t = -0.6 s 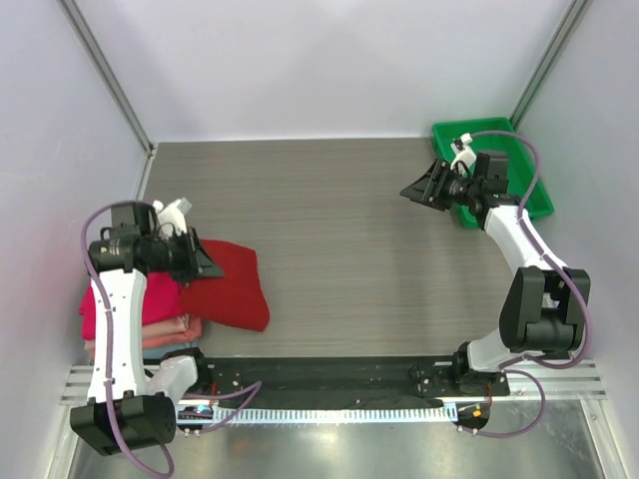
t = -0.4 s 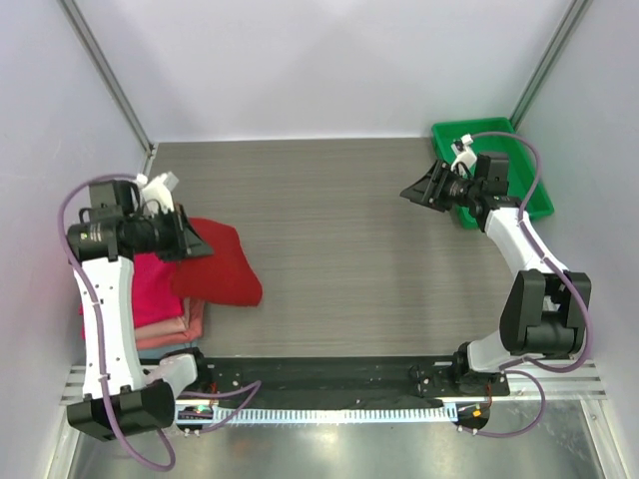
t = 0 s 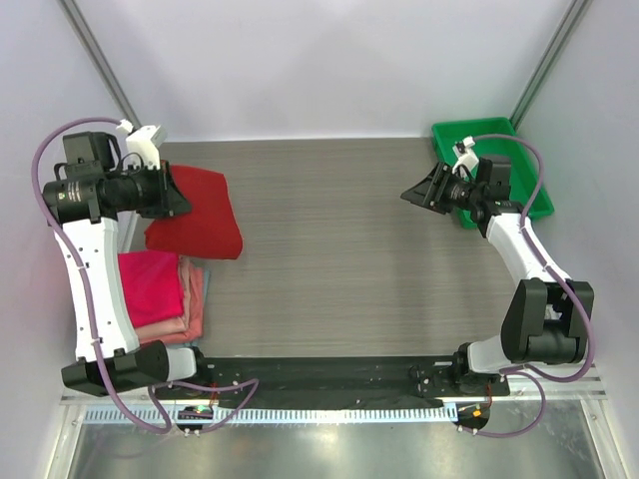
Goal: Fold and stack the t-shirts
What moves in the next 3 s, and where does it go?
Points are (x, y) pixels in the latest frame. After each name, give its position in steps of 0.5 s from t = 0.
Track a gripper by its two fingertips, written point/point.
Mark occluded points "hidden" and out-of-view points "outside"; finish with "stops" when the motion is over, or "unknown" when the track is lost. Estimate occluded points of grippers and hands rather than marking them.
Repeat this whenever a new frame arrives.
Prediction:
dark red folded t-shirt: (195, 214) (186, 255) (169, 268) (150, 271) (151, 278) stops
robot's left gripper: (189, 206)/(190, 206) (181, 238)/(182, 238) (157, 255)/(158, 255) (110, 262)/(111, 263) (106, 278)/(107, 279) (93, 271)/(106, 276) (142, 165)/(182, 183)

